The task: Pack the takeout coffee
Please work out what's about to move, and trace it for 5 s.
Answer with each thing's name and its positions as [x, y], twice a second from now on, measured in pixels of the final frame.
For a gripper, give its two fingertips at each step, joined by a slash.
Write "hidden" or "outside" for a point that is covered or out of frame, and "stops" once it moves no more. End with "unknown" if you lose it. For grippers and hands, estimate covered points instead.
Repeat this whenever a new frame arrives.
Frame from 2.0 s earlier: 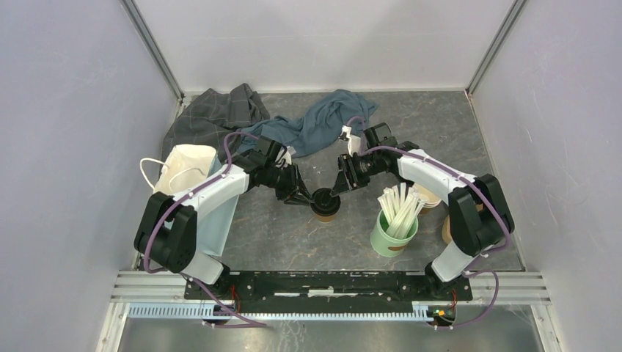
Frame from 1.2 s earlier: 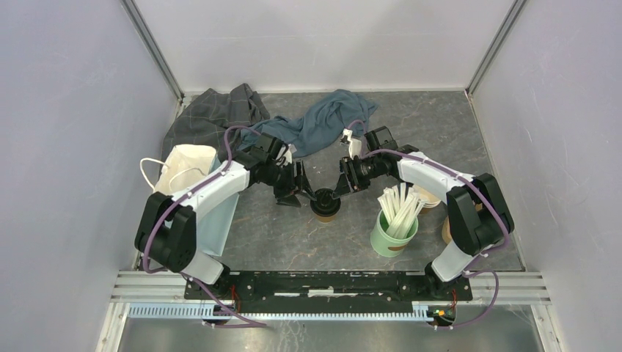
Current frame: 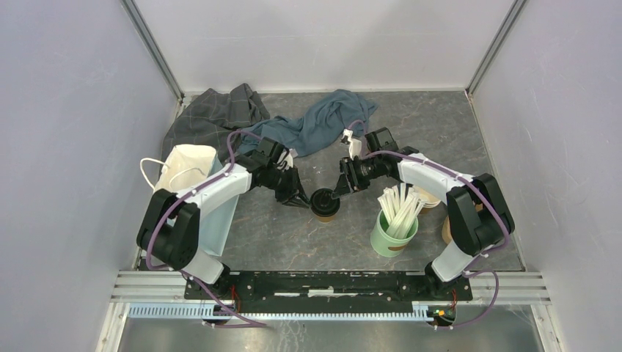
robot's left gripper: [308, 207]/[309, 206] [308, 208]/[310, 207] [301, 192]/[318, 187] [311, 193]/[322, 189] [310, 198]/[316, 196] [304, 204]/[314, 201] [307, 198]/[316, 193] [308, 202]/[313, 200] [309, 203]/[313, 200] [303, 191]/[315, 184] [309, 194]/[316, 189]
robot's right gripper: [333, 197]/[339, 195] [333, 196]/[339, 194] [331, 195]/[338, 192] [330, 193]/[344, 190] [329, 201]/[337, 199] [321, 187]/[332, 184] [328, 190]/[337, 188] [330, 190]/[335, 190] stops

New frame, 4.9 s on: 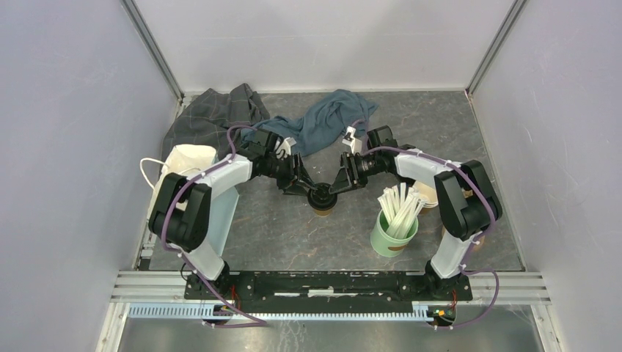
lidded brown coffee cup: [323, 198] [323, 198] [323, 198] [323, 198] [324, 197] [334, 187] [355, 166] stops
robot's left gripper: [308, 194]/[316, 189] [309, 195]/[315, 191] [306, 172]/[321, 164] [288, 146]/[307, 141] [276, 139]/[297, 134] [273, 137]/[294, 133] [268, 136]/[290, 132] [258, 140]/[282, 136] [201, 158]/[233, 148] [192, 163]/[223, 154] [225, 130]/[257, 123]
robot's right gripper: [331, 191]/[337, 191] [331, 192]/[336, 192] [328, 179]/[343, 176] [316, 192]/[333, 175] [312, 201]/[328, 181] [320, 194]/[335, 178] [348, 162]/[369, 152] [343, 155]/[367, 144] [348, 153]/[372, 140] [365, 162]/[391, 148] [418, 148]/[452, 143]

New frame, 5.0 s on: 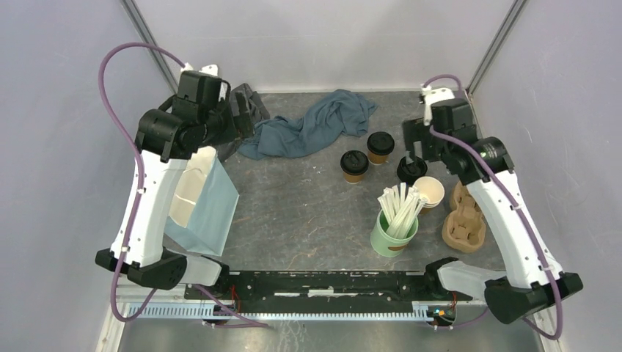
brown cardboard cup carrier: [465, 216] [465, 216] [465, 216] [465, 216] [465, 216] [465, 216] [467, 211] [459, 174] [406, 107] [368, 107] [362, 108]
robot's left gripper: [221, 136]/[253, 128] [269, 110]/[296, 108] [285, 123]/[311, 125] [283, 122]/[309, 124] [283, 122]/[309, 125] [282, 124]/[309, 126] [283, 124]/[309, 127] [285, 125]/[311, 130] [296, 128]/[318, 133] [314, 130]/[326, 144] [336, 135]/[344, 150]
robot's right gripper: [411, 149]/[444, 143] [461, 188]/[480, 192] [454, 203]/[462, 205] [454, 207]/[461, 209] [457, 207]/[458, 207] [461, 208]/[461, 208] [473, 195]/[473, 195] [479, 131]/[479, 131] [408, 106]/[408, 106] [381, 100]/[381, 100] [373, 101]/[373, 101]

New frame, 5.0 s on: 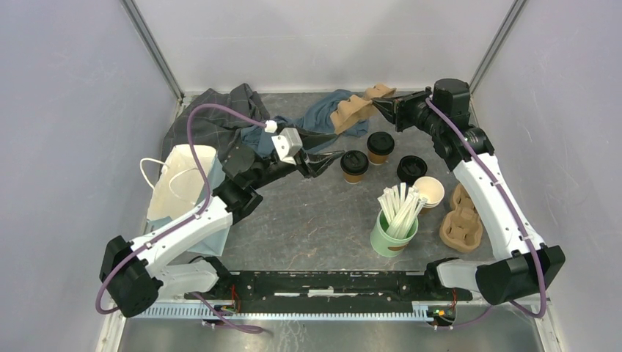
brown cardboard cup carrier: [362, 108] [358, 109] [358, 109] [353, 107] [341, 101] [329, 94] [327, 95] [328, 100] [329, 100] [332, 102] [348, 116]
robot's left gripper: [336, 135]/[344, 150] [332, 122]/[344, 137] [340, 120]/[345, 126] [342, 123]/[342, 123] [329, 100]/[329, 100] [290, 83]/[290, 83] [294, 92]/[294, 92] [294, 94]/[294, 94] [293, 95]/[293, 95] [292, 97]/[292, 96] [242, 115]/[268, 108]
robot's right gripper: [373, 101]/[373, 101] [370, 102]/[370, 102] [370, 102]/[370, 102] [370, 102]/[370, 102] [394, 97]/[408, 110] [376, 115]/[387, 115] [366, 88]/[365, 93] [368, 98]/[365, 103] [369, 97]/[367, 100] [369, 98]/[369, 98] [395, 111]/[395, 111]

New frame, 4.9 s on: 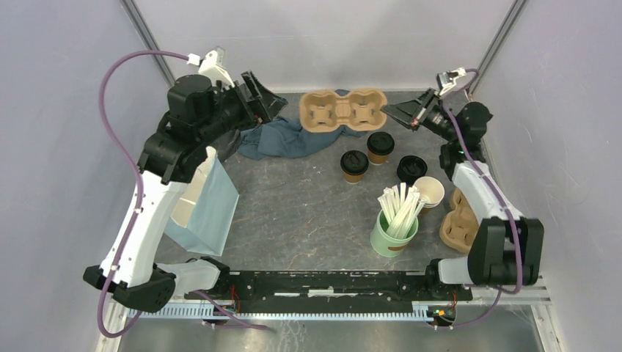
brown cardboard cup carrier: [343, 110] [361, 135] [354, 151] [350, 156] [356, 155] [366, 152] [349, 144] [309, 160] [282, 166] [276, 173] [298, 168]
light blue paper bag: [195, 200] [195, 200] [196, 201] [205, 207] [258, 199] [268, 204] [268, 203] [269, 204] [268, 206] [263, 208] [274, 202]
robot's left gripper: [262, 107]/[285, 100] [204, 144]/[237, 138] [204, 168]/[223, 169] [223, 174]/[223, 174] [282, 186]/[282, 186] [297, 187]/[316, 193] [274, 189]/[283, 188] [274, 210]/[275, 209] [269, 219]/[270, 218] [271, 219]/[272, 218] [268, 203]/[276, 199]
robot's right gripper: [383, 108]/[383, 108] [401, 129]/[401, 129] [396, 142]/[396, 142] [393, 146]/[393, 146] [396, 143]/[396, 143] [404, 138]/[404, 138] [392, 125]/[392, 125] [344, 133]/[344, 133] [315, 142]/[315, 142] [296, 155]/[296, 155] [319, 147]/[319, 147]

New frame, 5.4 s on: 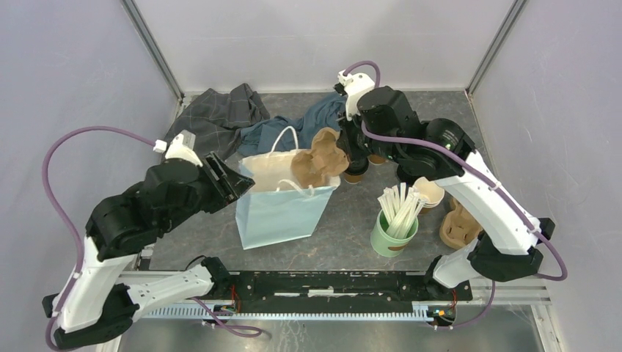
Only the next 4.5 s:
brown cardboard cup carrier: [319, 162] [319, 161] [319, 161] [318, 161] [317, 165] [317, 168] [305, 175] [302, 170] [298, 175] [307, 181]
light blue paper bag: [286, 196] [292, 198] [293, 199] [294, 199] [306, 190] [315, 181] [303, 183] [301, 183] [298, 185] [311, 188]
robot's left gripper: [239, 188]/[253, 180] [248, 190]/[265, 181] [248, 211]/[264, 197] [263, 216]/[273, 205] [276, 200]/[277, 199] [285, 187]/[285, 187] [279, 199]/[279, 199] [285, 198]/[285, 198] [285, 199]/[285, 199] [272, 193]/[272, 193]
robot's right gripper: [338, 141]/[338, 141] [340, 140]/[340, 140] [339, 142]/[339, 142] [337, 142]/[337, 142] [334, 146]/[334, 146] [335, 149]/[335, 149] [325, 156]/[325, 156] [317, 148]/[317, 148] [305, 155]/[305, 155] [319, 171]/[319, 171]

